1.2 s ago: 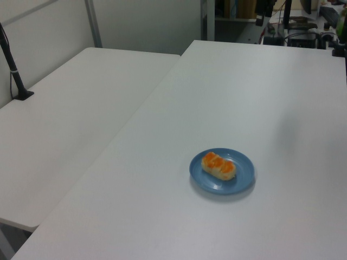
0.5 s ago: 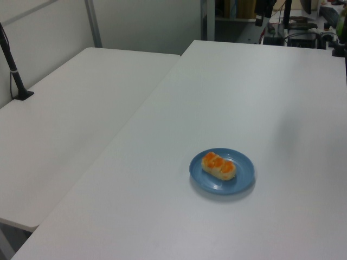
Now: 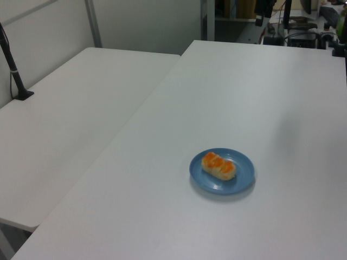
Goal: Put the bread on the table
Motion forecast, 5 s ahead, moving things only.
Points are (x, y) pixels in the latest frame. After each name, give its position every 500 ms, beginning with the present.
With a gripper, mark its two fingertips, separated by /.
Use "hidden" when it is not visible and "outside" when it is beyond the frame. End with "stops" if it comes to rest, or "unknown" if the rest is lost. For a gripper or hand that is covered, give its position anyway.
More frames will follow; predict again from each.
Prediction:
orange-topped bread: (219, 166) (219, 166) (219, 166) (219, 166) (219, 166) (219, 166) (219, 166) (217, 167) (222, 132) (230, 94) (246, 75)
gripper: (268, 18)/(259, 26) (266, 21)/(258, 29) (261, 29)/(254, 38) (258, 49)/(255, 59) (243, 90)/(234, 100) (234, 137)/(220, 148) (227, 153)/(210, 166) (220, 165)/(211, 173) (217, 146)/(215, 148) (229, 94)/(228, 96) (245, 77)/(244, 79)

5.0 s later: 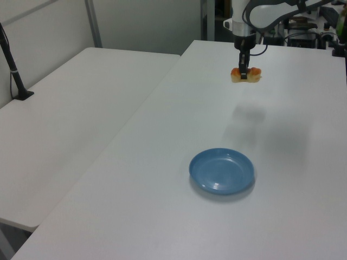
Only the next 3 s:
orange-topped bread: (246, 75) (254, 78) (252, 88) stops
gripper: (245, 77)/(244, 79) (253, 80)/(253, 82) (251, 90)/(251, 92) (255, 80)/(254, 90) (268, 50)/(264, 59) (286, 12)/(277, 20) (282, 15)/(272, 23)

